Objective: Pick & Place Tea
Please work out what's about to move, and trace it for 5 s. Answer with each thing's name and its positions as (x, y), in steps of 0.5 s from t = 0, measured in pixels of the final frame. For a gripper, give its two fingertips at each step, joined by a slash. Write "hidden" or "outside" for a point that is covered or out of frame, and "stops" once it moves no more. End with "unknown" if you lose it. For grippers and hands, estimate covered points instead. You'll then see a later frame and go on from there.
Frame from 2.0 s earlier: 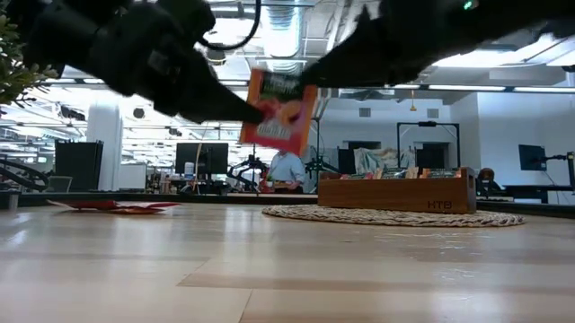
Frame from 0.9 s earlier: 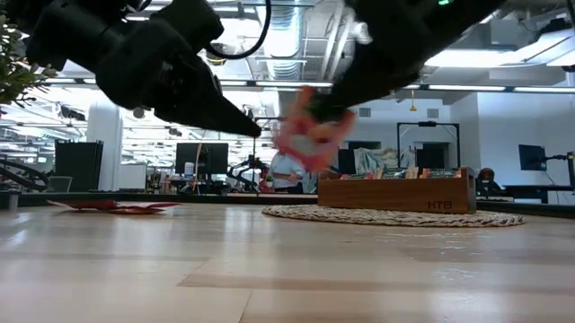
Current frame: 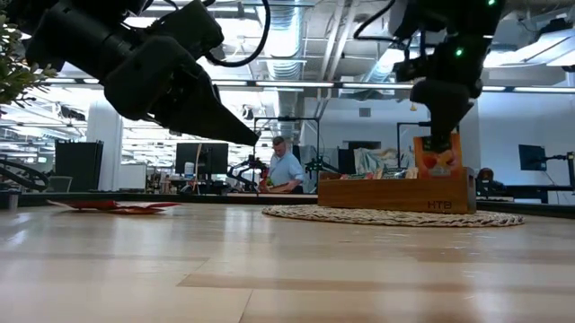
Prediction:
orange peach tea packet: (438, 161) (438, 161) (439, 168) (439, 177) (440, 187) (439, 180) (438, 173) (436, 169) (437, 174) (438, 186) (438, 186)
robot's left gripper: (255, 139)/(254, 140) (254, 141)/(254, 141) (254, 141)/(253, 141) (254, 142)/(253, 142) (251, 146)/(250, 147) (251, 145)/(251, 146) (251, 145)/(251, 146) (251, 145)/(251, 146) (252, 144)/(251, 145) (250, 146)/(250, 147) (207, 150)/(212, 151)
robot's right gripper: (435, 145)/(435, 145) (434, 149)/(434, 149) (436, 156)/(436, 156) (441, 158)/(446, 151) (445, 172)/(454, 169) (441, 169)/(445, 172) (444, 171)/(445, 171) (441, 160)/(442, 159) (436, 160)/(438, 156) (424, 140)/(430, 133) (385, 77)/(387, 81)

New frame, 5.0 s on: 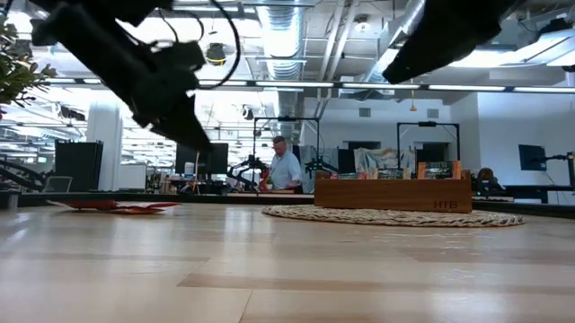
red strawberry tea packet: (114, 205) (114, 205) (114, 205) (119, 196) (153, 162) (231, 90) (310, 18) (322, 42) (319, 90) (315, 138) (326, 116)
orange peach tea packet: (131, 210) (131, 210) (131, 210) (110, 210) (97, 210) stops
dark red tea packet: (95, 207) (95, 207) (95, 207) (68, 207) (51, 207) stops
robot's left gripper: (207, 150)/(212, 151) (184, 188)/(191, 199) (168, 195)/(172, 212) (132, 195)/(132, 197) (189, 159)/(189, 159) (308, 10)/(308, 10) outside (316, 16)/(316, 14) (313, 98)/(312, 100) (319, 130)/(318, 132) (323, 120)/(323, 120)
robot's right gripper: (385, 77)/(387, 81) (375, 114)/(378, 115) (378, 116)/(380, 117) (378, 116)/(381, 117) (380, 119)/(381, 119) (360, 110)/(364, 117) outside/(335, 10) (342, 56)/(342, 56) (341, 146)/(341, 146) (331, 143)/(331, 143) (390, 171)/(396, 160)

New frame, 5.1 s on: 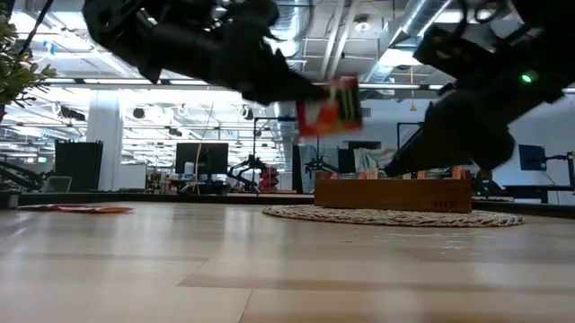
red strawberry tea packet: (329, 108) (328, 50) (332, 57) (334, 112) (328, 124) (331, 120) (343, 131) (359, 161) (355, 172) (347, 175) (341, 174)
robot's left gripper: (327, 99)/(327, 99) outside (326, 37)/(326, 37) (325, 73)/(326, 71) (329, 97)/(328, 98) (333, 92)/(333, 92) (338, 84)/(338, 84) (359, 143)/(359, 143) (348, 149)/(348, 149) (341, 159)/(341, 159) (341, 160)/(341, 160)
robot's right gripper: (387, 171)/(394, 161) (339, 25)/(346, 35) (351, 44)/(351, 44) (345, 112)/(345, 112) (342, 107)/(342, 107) (345, 109)/(345, 109) (410, 96)/(413, 98) (411, 94)/(414, 97) (415, 89)/(418, 93) stops

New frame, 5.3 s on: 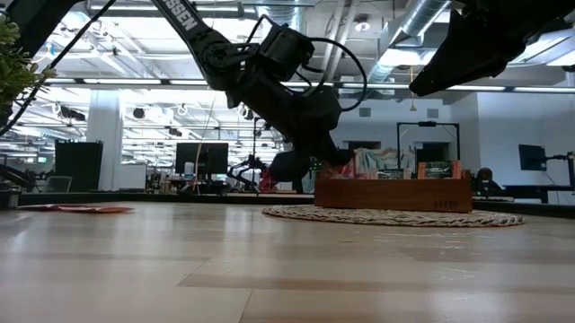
red strawberry tea packet: (338, 174) (346, 182) stops
orange peach tea packet: (97, 210) (97, 210) (97, 210) (97, 210) (97, 210) (97, 210) (97, 210) (107, 210) (131, 211) (160, 212) (183, 213)
robot's left gripper: (338, 160)/(338, 160) (343, 166)/(343, 166) (344, 139)/(344, 148) (296, 65)/(296, 68) (162, 105)/(161, 107) (108, 159)/(111, 163) (94, 189)/(95, 194) (124, 206)/(122, 208) (230, 194)/(229, 193) (184, 198)/(183, 204) (175, 217)/(178, 219)
robot's right gripper: (413, 90)/(416, 93) (413, 90)/(416, 93) (413, 90)/(416, 93) (410, 130)/(413, 130) (399, 124)/(402, 125) stops

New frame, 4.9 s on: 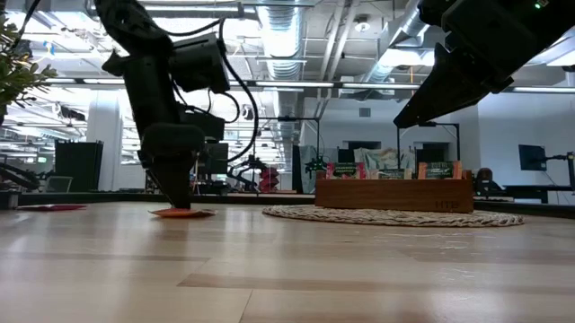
orange peach tea packet: (182, 213) (216, 202) (278, 129) (288, 104) (289, 104) (309, 117) (314, 109) (314, 100) (305, 116) (302, 122) (315, 138)
robot's left gripper: (175, 214)/(179, 217) (205, 212)/(205, 212) (285, 128)/(285, 128) (282, 100)/(282, 100) (283, 98)/(283, 98) (280, 90)/(282, 94) (298, 110)/(301, 113) (311, 89)/(311, 89) (299, 109)/(299, 109) stops
robot's right gripper: (398, 124)/(401, 125) (395, 124)/(398, 125) (365, 117)/(369, 120) (310, 81)/(319, 93) (297, 91)/(300, 95) (307, 98)/(307, 98) (317, 84)/(317, 84) (319, 86)/(319, 86) (329, 99)/(330, 100) (309, 96)/(311, 97) (298, 100)/(298, 100)

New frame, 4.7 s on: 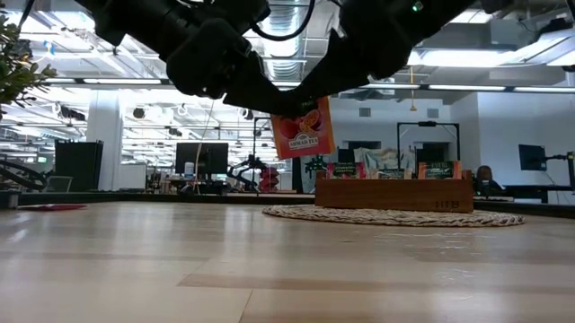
orange peach tea packet: (302, 122) (324, 148) (394, 156) (439, 168) (446, 181) stops
robot's left gripper: (297, 112)/(297, 112) (293, 113)/(292, 113) (280, 117)/(281, 123) (280, 117)/(281, 123) (280, 117)/(281, 123) (278, 119)/(279, 125) (248, 94)/(244, 101) (185, 83)/(185, 85) (83, 142)/(84, 148) (66, 186)/(73, 194) (63, 203)/(65, 209)
robot's right gripper: (294, 99)/(295, 99) (321, 126)/(321, 126) (412, 117)/(412, 117) (435, 156)/(435, 156) (443, 165)/(444, 164) (429, 126)/(437, 123) (401, 104)/(402, 107) (428, 82)/(425, 89) (449, 52)/(446, 64) (448, 72)/(446, 81) (448, 72)/(446, 81)

